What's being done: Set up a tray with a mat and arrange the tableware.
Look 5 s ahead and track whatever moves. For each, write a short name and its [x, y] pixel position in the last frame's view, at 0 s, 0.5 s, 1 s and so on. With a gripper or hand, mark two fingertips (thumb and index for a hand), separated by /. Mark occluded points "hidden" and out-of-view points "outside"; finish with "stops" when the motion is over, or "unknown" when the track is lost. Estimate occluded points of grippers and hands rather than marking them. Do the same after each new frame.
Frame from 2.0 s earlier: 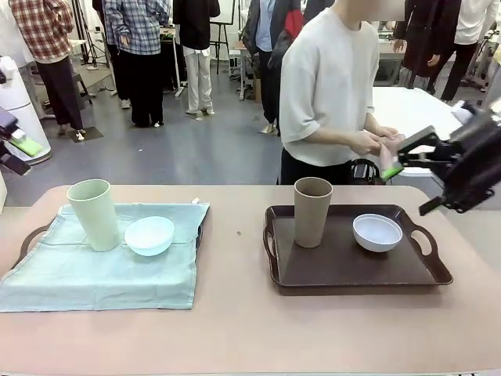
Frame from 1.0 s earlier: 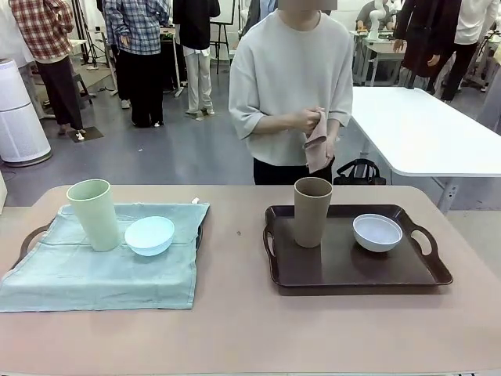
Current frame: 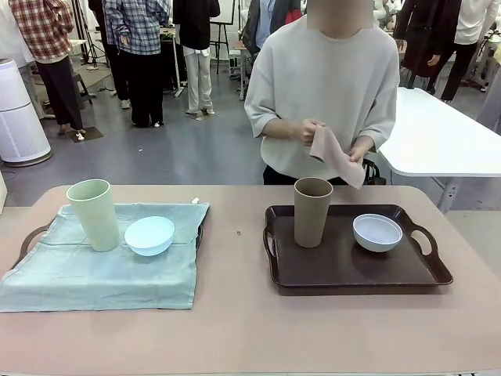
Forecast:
pinkish beige cloth mat: [337, 157] [342, 163] [342, 165] [331, 162] [317, 158] [319, 153] [324, 149] [323, 150] [322, 151] [316, 154] [309, 158]
hand on the left: [323, 124]/[318, 129] [329, 130]/[323, 135] [329, 133]/[323, 138] [314, 133]/[307, 138] [296, 133]/[289, 139] [297, 130]/[296, 139] [303, 127]/[307, 140] [304, 125]/[309, 139] [305, 123]/[311, 138] [306, 122]/[309, 135] [305, 124]/[304, 134]
hand on the right: [352, 159]/[348, 163] [354, 164]/[352, 168] [355, 166]/[353, 170] [344, 155]/[344, 161] [330, 142]/[333, 149] [323, 130]/[328, 137] [319, 121]/[325, 128] [320, 121]/[325, 128] [320, 121]/[324, 128] [317, 123]/[320, 130] [311, 127]/[313, 134]
robot's left gripper: outside outside outside outside outside outside [29, 138]/[28, 155] [120, 154]/[113, 151] [173, 204]/[168, 188] [173, 197]/[168, 181] [201, 194]/[202, 174]
robot's right gripper: outside outside outside outside outside outside outside/[459, 194] [460, 222]/[413, 203] [444, 204]/[400, 195] [443, 203]/[400, 194] [441, 201]/[399, 191]

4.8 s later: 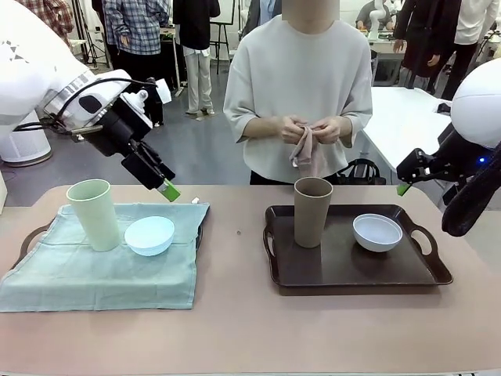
pinkish beige cloth mat: [308, 157] [310, 158] [308, 160] [308, 161] [304, 157] [305, 147] [311, 137] [312, 143] [312, 146] [307, 143] [306, 142]
hand on the left: [306, 122]/[305, 132] [305, 127]/[303, 136] [306, 130]/[305, 137] [305, 131]/[303, 139] [297, 117]/[297, 126] [298, 101]/[302, 110] [305, 94]/[312, 103] [299, 110]/[304, 112] [299, 123]/[300, 121] [303, 116]/[297, 126] [285, 114]/[282, 123]
hand on the right: [312, 126]/[313, 133] [311, 129]/[312, 136] [310, 130]/[313, 140] [315, 133]/[315, 143] [322, 149]/[324, 155] [321, 146]/[323, 155] [316, 127]/[312, 140] [315, 117]/[315, 126] [318, 119]/[316, 132] [317, 120]/[311, 135] [325, 118]/[323, 128]
robot's left gripper: [178, 196]/[175, 179] [230, 201]/[236, 178] [267, 220]/[271, 196] [287, 220]/[286, 197] [287, 218]/[285, 195] [289, 220]/[288, 198] [300, 225]/[300, 203] [301, 233]/[300, 212] [314, 236]/[313, 215] [324, 237]/[324, 234] [322, 235]/[321, 225]
robot's right gripper: [444, 202]/[401, 193] [430, 206]/[390, 200] [424, 217]/[385, 213] [423, 222]/[385, 218] [424, 222]/[386, 218] [422, 227]/[384, 223] [415, 233]/[379, 230] [413, 235]/[376, 233] [411, 236]/[375, 234] [406, 241]/[380, 239] [395, 241]/[388, 240]

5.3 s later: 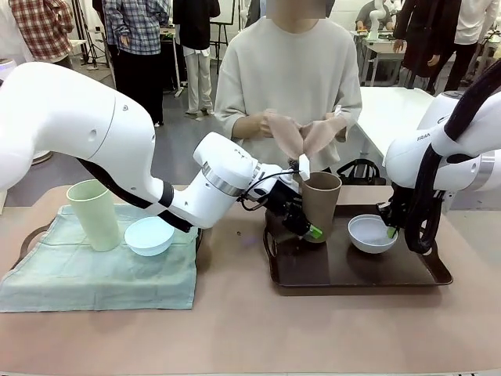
tall brown cup: [319, 206] [323, 182] [319, 146] [317, 135] [318, 139] [319, 137] [319, 137] [319, 137] [318, 138] stops
pale lavender bowl: [373, 233] [386, 205] [406, 165] [409, 157] [409, 158] [409, 157] [409, 157] [409, 157] [408, 159] [408, 161] [407, 163]
pinkish beige cloth mat: [305, 141] [304, 134] [316, 125] [338, 150] [359, 204] [370, 241] [367, 266] [364, 263] stops
hand on the left: [274, 113]/[273, 121] [249, 109]/[250, 118] [237, 109]/[240, 119] [248, 144]/[250, 156] [279, 195]/[281, 205] [281, 238]/[282, 251] [271, 240]/[261, 262] [266, 204]/[261, 214] [265, 195]/[262, 202] [263, 191]/[259, 199] [261, 186]/[257, 196]
hand on the right: [329, 116]/[330, 125] [349, 107]/[343, 115] [375, 85]/[367, 95] [412, 111]/[407, 122] [446, 197]/[452, 205] [467, 243]/[484, 250] [452, 239]/[463, 261] [401, 204]/[408, 209] [384, 196]/[390, 200] [371, 191]/[376, 197] [357, 186]/[361, 195]
robot's left gripper: [321, 236]/[321, 220] [323, 216]/[322, 196] [319, 173]/[316, 151] [319, 179]/[316, 158] [320, 177]/[317, 155] [320, 177]/[317, 155] [320, 177]/[317, 155] [320, 177]/[317, 155] [320, 177]/[317, 155] [320, 177]/[317, 155] [316, 179]/[313, 158]
robot's right gripper: [392, 237]/[391, 237] [409, 205]/[407, 205] [432, 159]/[430, 158] [432, 159]/[430, 159] [431, 160]/[430, 160] [432, 160]/[430, 160] [432, 160]/[430, 160] [432, 160]/[430, 160] [432, 160]/[430, 160] [432, 160]/[430, 160] [430, 167]/[428, 167]

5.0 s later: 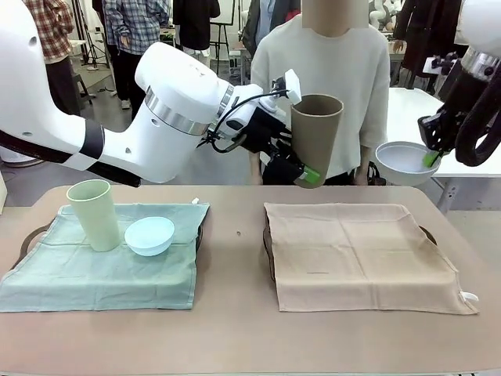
tall brown cup: [315, 140] [303, 169] [308, 200] [316, 203] [322, 207] [324, 213] [324, 219] stops
pale lavender bowl: [407, 163] [389, 205] [382, 222] [380, 227] [380, 228] [378, 231] [375, 236] stops
hand on the left: [261, 186]/[257, 196] [262, 185]/[258, 195] [258, 179]/[253, 190] [245, 177]/[240, 188] [240, 180]/[236, 190] [241, 182]/[237, 192] [242, 184]/[239, 193] stops
hand on the right: [357, 186]/[361, 195] [358, 184]/[362, 193] [353, 186]/[357, 195] [337, 183]/[340, 193] [329, 181]/[331, 191] stops
robot's left gripper: [316, 179]/[313, 158] [306, 204]/[304, 183] [309, 231]/[309, 211] [321, 236]/[320, 216] [321, 238]/[320, 218] [326, 245]/[326, 225] [323, 250]/[325, 230] [322, 253]/[324, 229] [308, 248]/[310, 225] [281, 233]/[278, 213] [236, 213]/[223, 193]
robot's right gripper: [430, 167]/[428, 167] [409, 209]/[407, 209] [402, 225]/[400, 225] [398, 234]/[397, 233] [399, 232]/[397, 232] [396, 236]/[395, 236] [393, 241]/[392, 241] [406, 239]/[383, 237] [417, 230]/[395, 231] [441, 220]/[417, 220] [447, 201]/[422, 203]

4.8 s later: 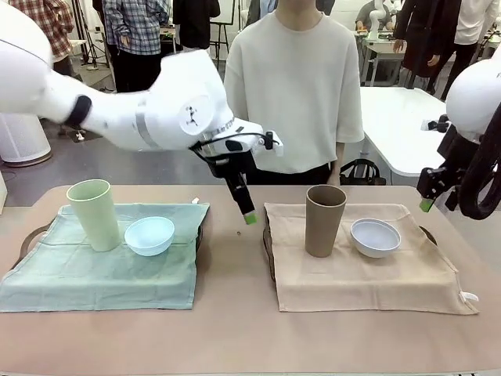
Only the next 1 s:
robot's left gripper: [252, 222]/[243, 202] [218, 201]/[200, 183] [205, 191]/[183, 175]
robot's right gripper: [449, 209]/[424, 210] [445, 195]/[415, 197] [458, 195]/[420, 196]

